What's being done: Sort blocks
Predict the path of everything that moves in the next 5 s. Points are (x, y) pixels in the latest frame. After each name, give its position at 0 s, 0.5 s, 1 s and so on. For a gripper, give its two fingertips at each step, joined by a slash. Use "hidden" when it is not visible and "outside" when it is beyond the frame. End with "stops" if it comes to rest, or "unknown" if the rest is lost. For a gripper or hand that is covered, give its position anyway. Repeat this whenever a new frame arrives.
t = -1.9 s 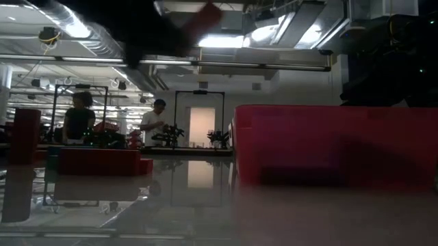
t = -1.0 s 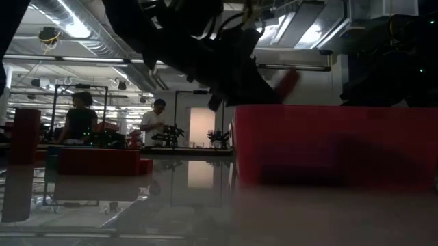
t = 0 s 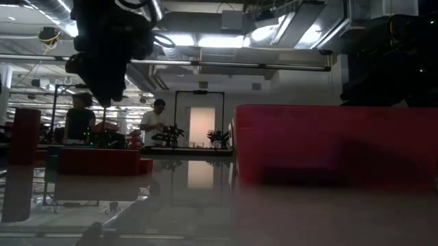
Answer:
green block: (77, 162) (77, 162) (77, 162) (103, 157) (208, 107) hidden hidden hidden hidden hidden hidden
thick red block: (99, 162) (99, 162) (99, 162) (99, 162) (99, 162) (99, 162) (99, 162) (99, 162) (100, 162) (102, 162) (170, 106)
robot's left gripper: (110, 107)/(118, 102) (98, 138)/(106, 137) (98, 161)/(107, 164) (117, 153)/(122, 153) (250, 74)/(255, 67) (248, 89)/(258, 78) (194, 69)/(187, 39) (125, 109)/(102, 99) (133, 146)/(117, 149) (130, 162)/(122, 165) (162, 110)/(160, 109)

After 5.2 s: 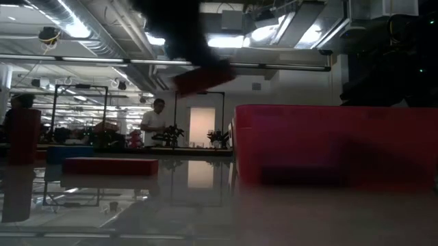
thick red block: (204, 79) (264, 89) hidden hidden hidden hidden hidden hidden hidden hidden hidden
blue block: (70, 155) (70, 155) (70, 155) (70, 155) (84, 151) (98, 146) (176, 82) (238, 50) hidden hidden hidden
robot's left gripper: (219, 73)/(219, 72) (269, 82)/(273, 79) (200, 82)/(211, 73) (95, 95)/(109, 94) (77, 137)/(91, 139) (80, 161)/(83, 161) (218, 72)/(220, 69) (246, 34)/(247, 28) (254, 101)/(260, 90) (215, 105)/(214, 88) (136, 157)/(126, 152)

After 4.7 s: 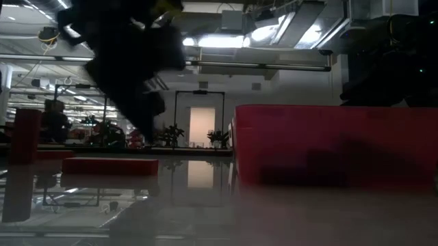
long flat red block: (110, 166) (115, 166) (122, 162) (149, 145) hidden hidden hidden hidden hidden hidden hidden
thin red block: (52, 155) (52, 155) (52, 155) (52, 155) (52, 155) (52, 155) (52, 155) (52, 155) (52, 155) (53, 155) (147, 104)
robot's left gripper: (153, 142)/(144, 131) (141, 156)/(132, 151) (133, 172)/(124, 170) (186, 135)/(187, 129) (259, 63)/(262, 53) (263, 72)/(270, 55) (168, 94)/(176, 83) (59, 121)/(69, 120) (39, 149)/(49, 151) (40, 158)/(45, 159) (144, 124)/(149, 117)

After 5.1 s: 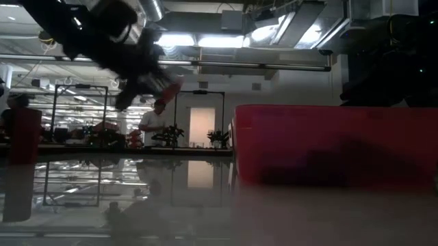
thin red block: (170, 92) (229, 57) (273, 80) hidden hidden hidden hidden hidden hidden hidden hidden
robot's left gripper: (170, 100)/(175, 92) (230, 59)/(232, 49) (273, 85)/(278, 74) (266, 73)/(269, 55) (146, 47)/(146, 31) (56, 73)/(54, 64) (54, 80)/(45, 73) (39, 101)/(29, 98) (44, 106)/(34, 103) stops

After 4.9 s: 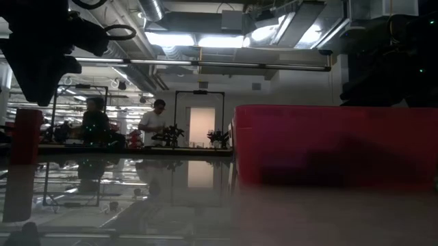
red rectangular block: (25, 137) (25, 137) (24, 137) (23, 137) (25, 137) (161, 71) (245, 65) hidden hidden hidden hidden
robot's left gripper: (45, 106)/(36, 103) (38, 106)/(30, 103) (36, 106)/(27, 103) (22, 130)/(15, 129) (30, 130)/(27, 129) (157, 73)/(158, 70) (248, 48)/(251, 43) (259, 82)/(265, 66) (91, 28)/outside outside outside

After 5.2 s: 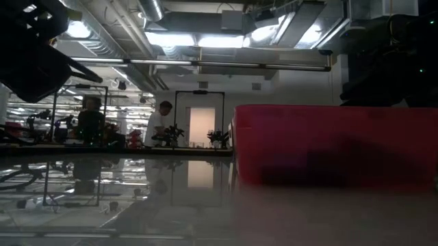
dark blue block: hidden hidden hidden hidden hidden hidden hidden (175, 107) (275, 118) hidden hidden
robot's left gripper: outside outside outside outside outside outside outside (240, 58)/(244, 44) (269, 59)/(277, 33) (210, 4)/outside (140, 20)/(133, 2)

